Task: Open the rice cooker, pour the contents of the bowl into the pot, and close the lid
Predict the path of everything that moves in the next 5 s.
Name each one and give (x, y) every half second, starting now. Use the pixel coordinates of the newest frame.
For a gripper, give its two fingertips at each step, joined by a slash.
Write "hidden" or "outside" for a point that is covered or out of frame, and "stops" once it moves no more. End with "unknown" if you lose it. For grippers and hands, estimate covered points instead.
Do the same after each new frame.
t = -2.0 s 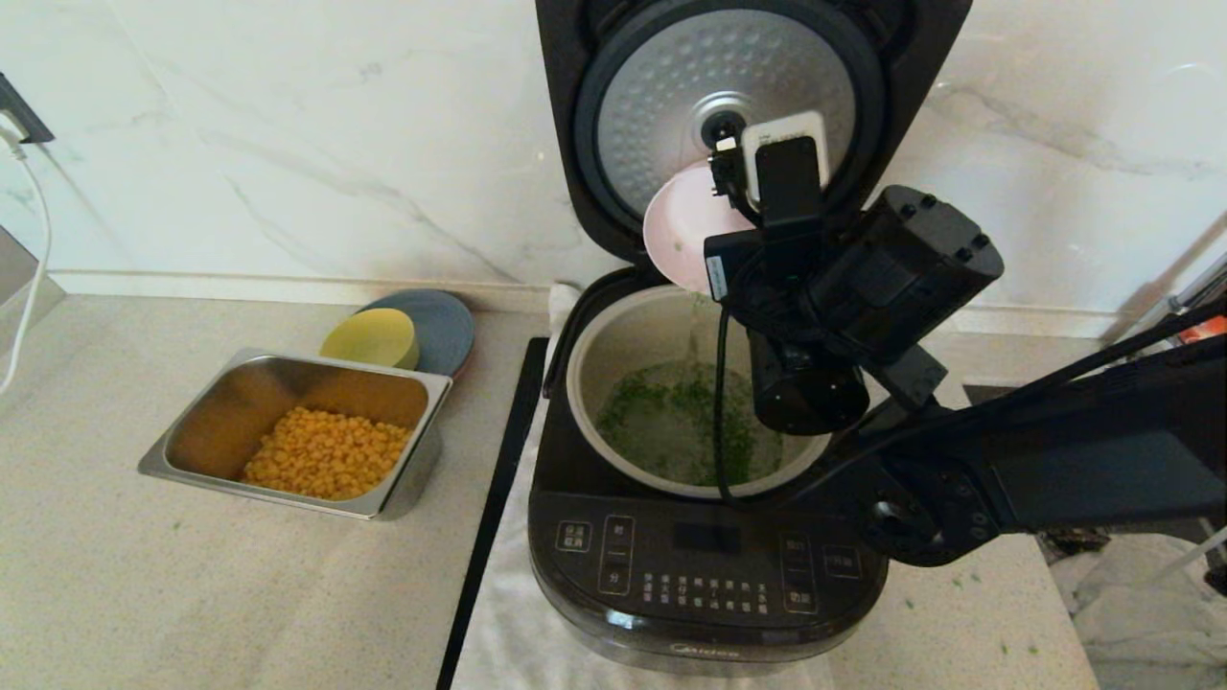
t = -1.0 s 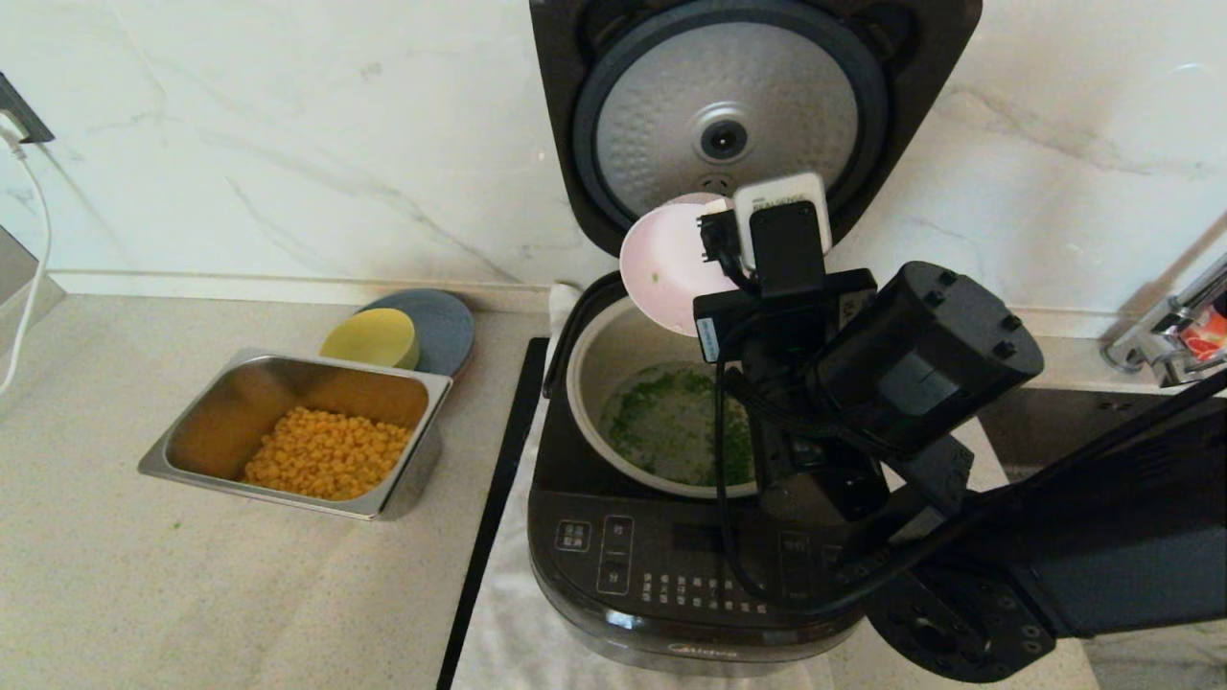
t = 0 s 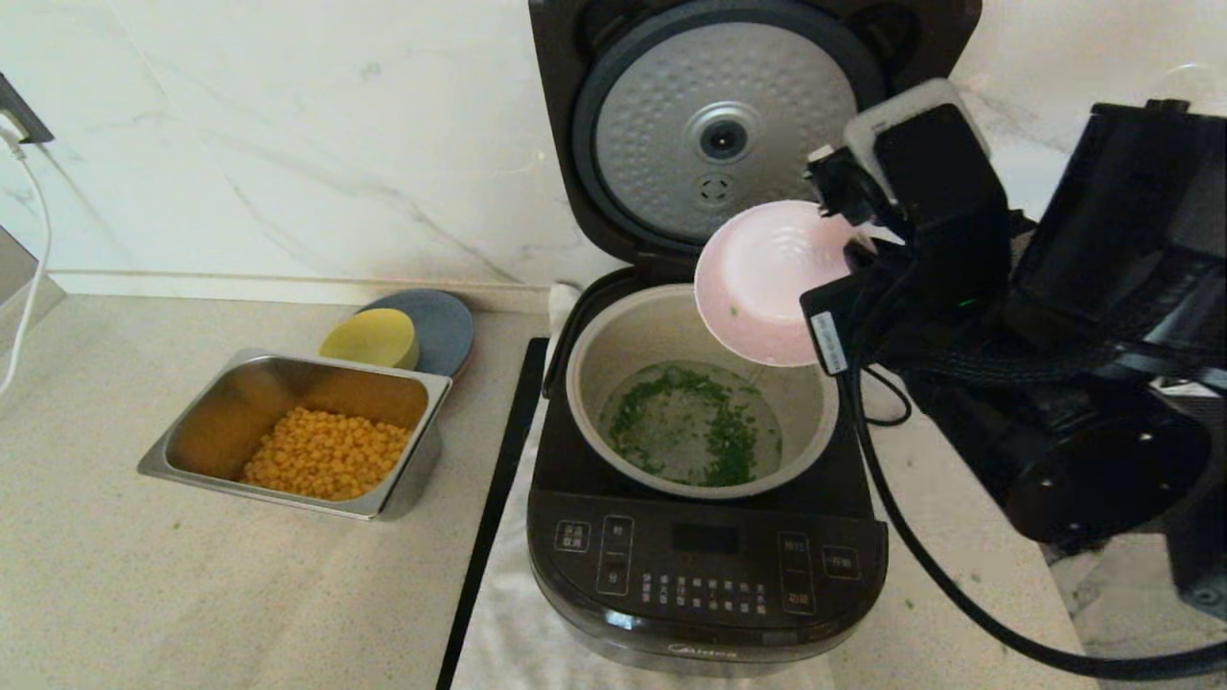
pink bowl: (782, 284) (936, 341) hidden hidden hidden hidden hidden hidden hidden hidden hidden
black robot gripper: (830, 307)/(849, 322) (985, 331)/(1003, 352) outside outside outside outside outside outside outside outside outside

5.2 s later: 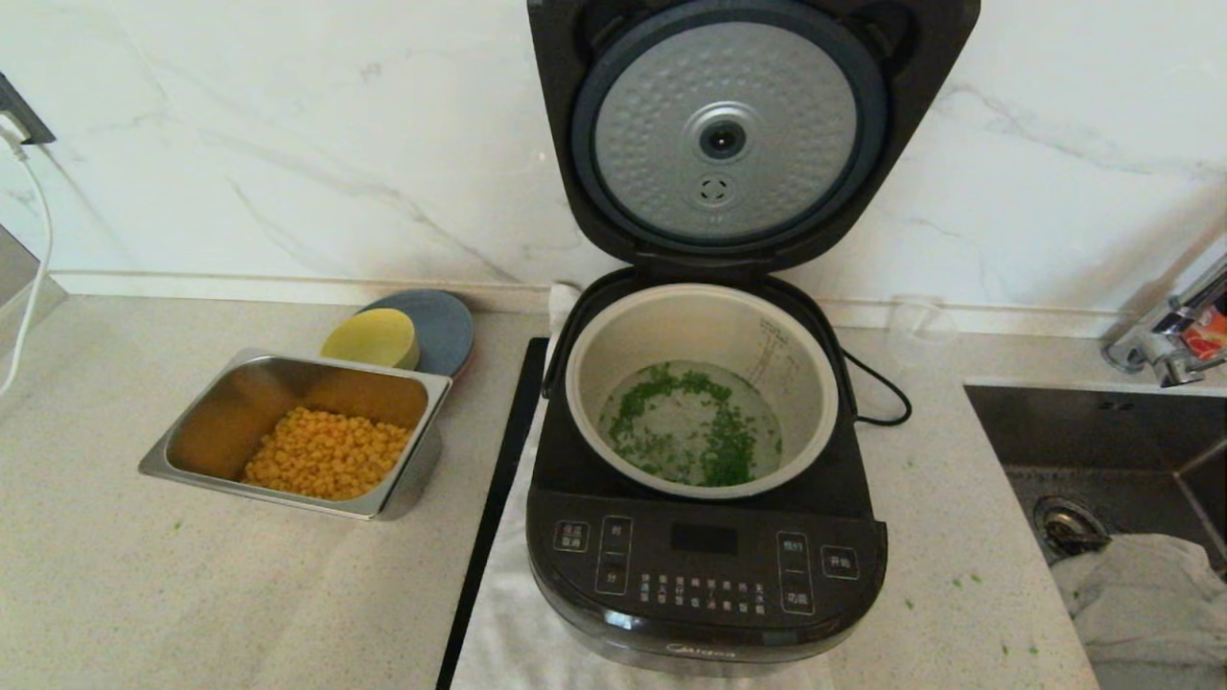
pink bowl: hidden hidden (1223, 448) (1165, 439) (1066, 389) (945, 359) (805, 354) (719, 335) (701, 322) (703, 309) (709, 293)
black robot gripper: outside outside outside (1158, 462)/(1169, 483) (1104, 416)/(1117, 437) (983, 378)/(997, 398) (848, 367)/(863, 383) (764, 343)/(780, 357) (742, 325)/(757, 339) (740, 311)/(756, 325) (744, 297)/(759, 310)

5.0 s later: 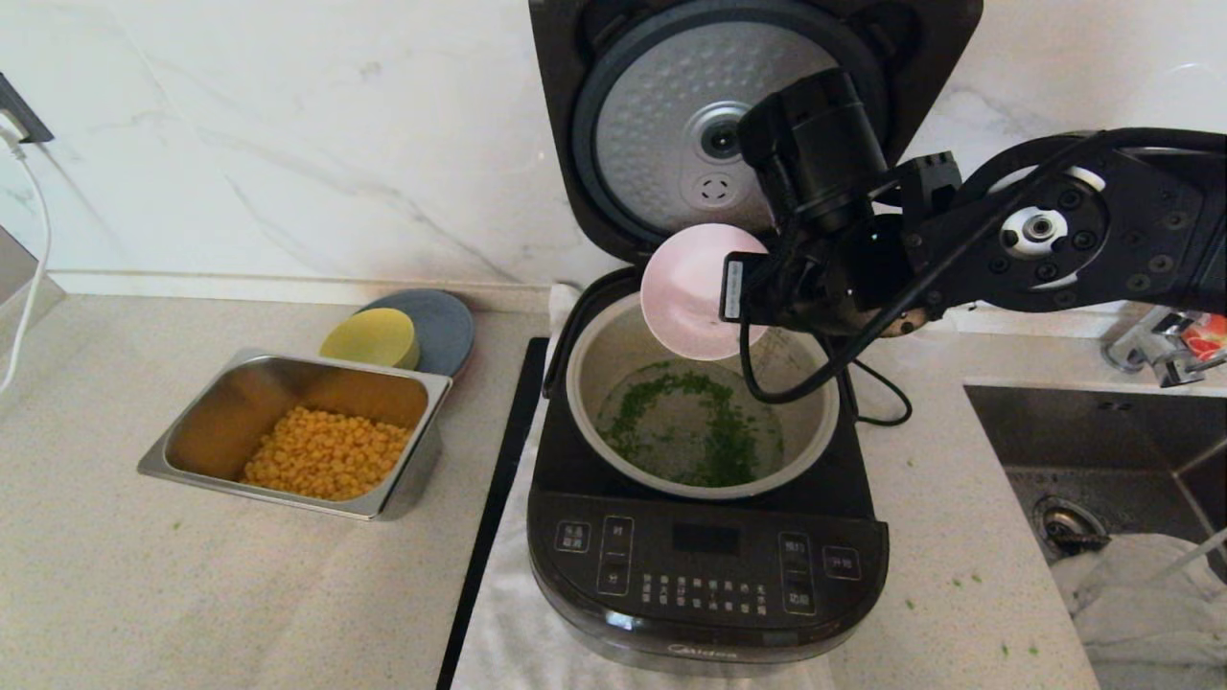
pink bowl: (709, 293) (692, 274) (680, 259) (685, 239) (671, 245) (691, 244) (769, 309) (908, 379) (1064, 443) (1081, 563) (1037, 615)
black robot gripper: (744, 297)/(759, 310) (723, 288)/(738, 301) (707, 284)/(722, 298) (717, 270)/(730, 284) (707, 280)/(720, 294) (734, 280)/(749, 295) (820, 337)/(837, 354) (955, 395)/(971, 413) (1101, 448)/(1117, 467) (1110, 571)/(1123, 590) (1065, 626)/(1079, 644)

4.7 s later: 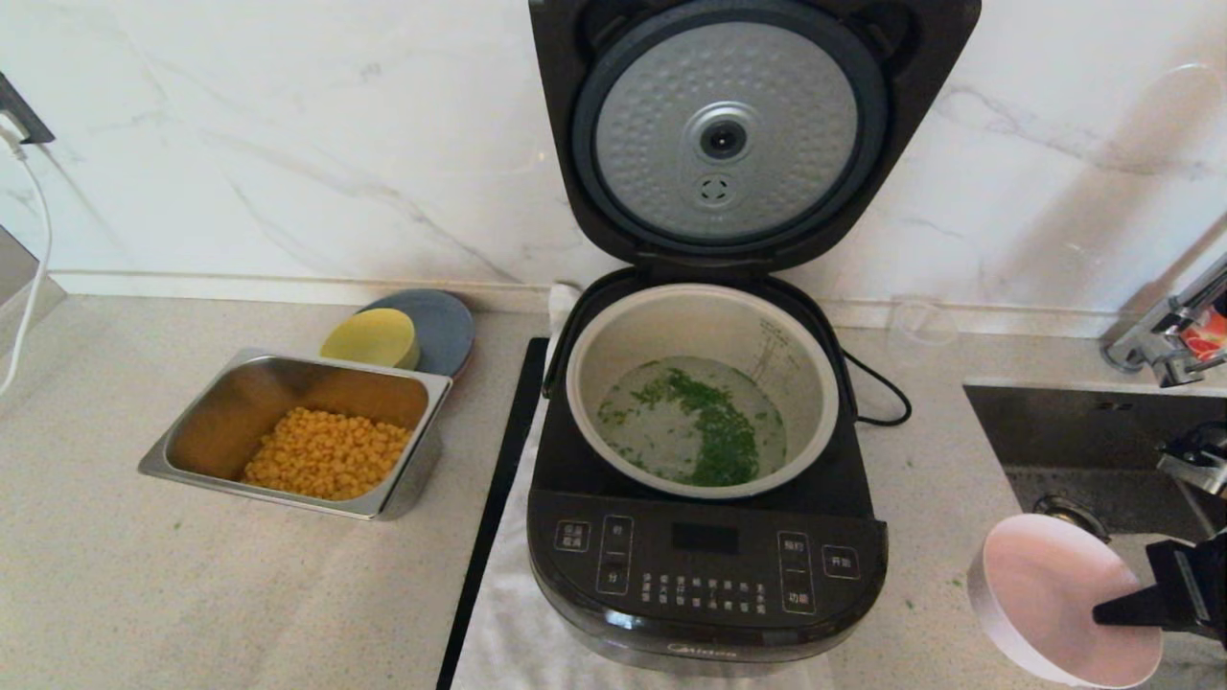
pink bowl: (1064, 604) (1023, 620) (983, 583) (965, 559) (955, 544) stops
black robot gripper: (1093, 613)/(1106, 633) (1051, 633)/(1065, 650) (1008, 600)/(1021, 616) (989, 576)/(1002, 591) (974, 543)/(1006, 565) (1042, 492)/(1094, 521) (1158, 452)/(1202, 479) outside outside outside outside

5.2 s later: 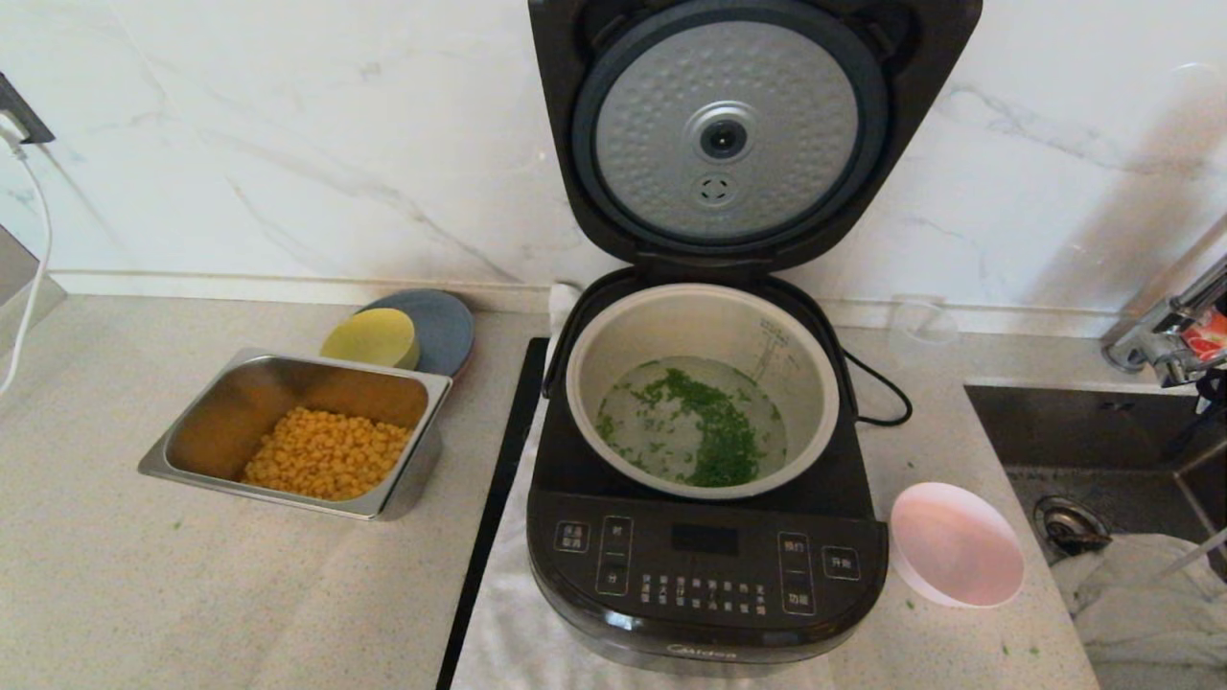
black robot gripper: outside outside (1184, 358)/(1215, 371) (1178, 351)/(1208, 365) (1171, 337)/(1200, 351) (1165, 324)/(1187, 336) (1158, 312)/(1172, 322) (1076, 222)/(1084, 232) (975, 117)/(979, 127) (927, 91)/(931, 102) (887, 77)/(891, 89)

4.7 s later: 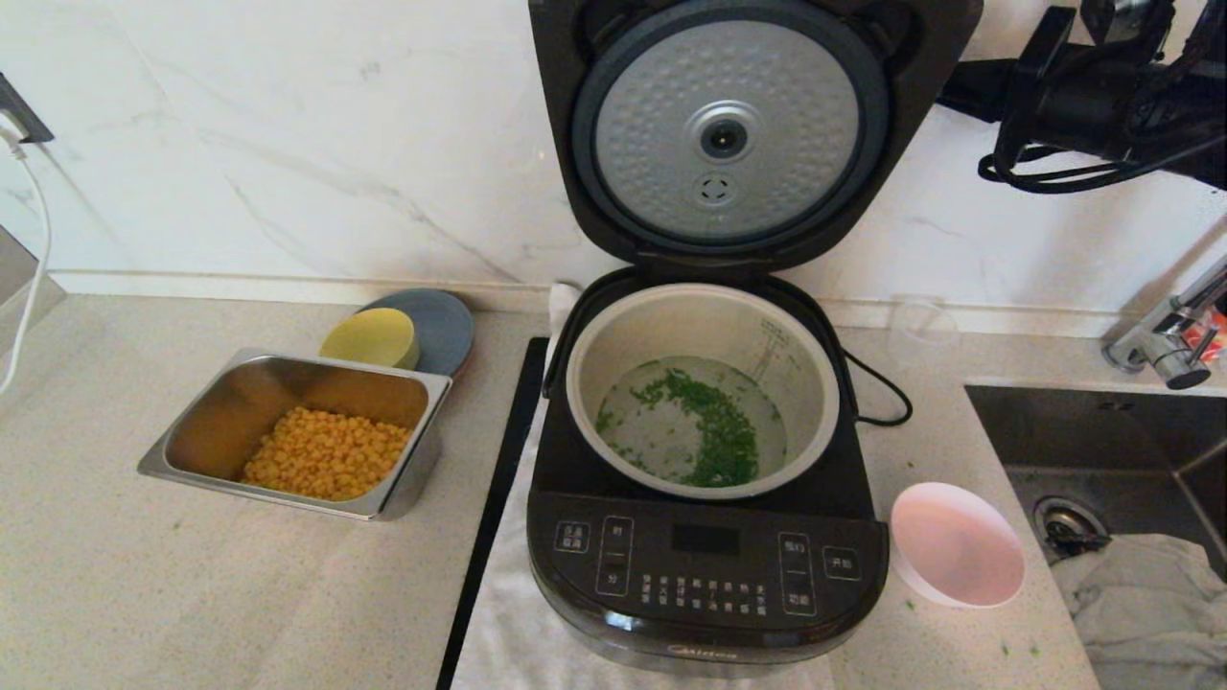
rice cooker lid: (729, 119) (729, 119) (730, 121) (735, 148) (730, 245) (719, 323) (705, 380) stops
black robot gripper: (905, 79)/(909, 90) (875, 79)/(879, 90) (865, 90)/(869, 102) (867, 118)/(871, 129) (841, 198)/(843, 209) (824, 302)/(826, 313) (812, 408)/(814, 418) (816, 397)/(817, 407) (869, 349)/(871, 359) (903, 435)/(905, 446) (937, 521)/(939, 534)

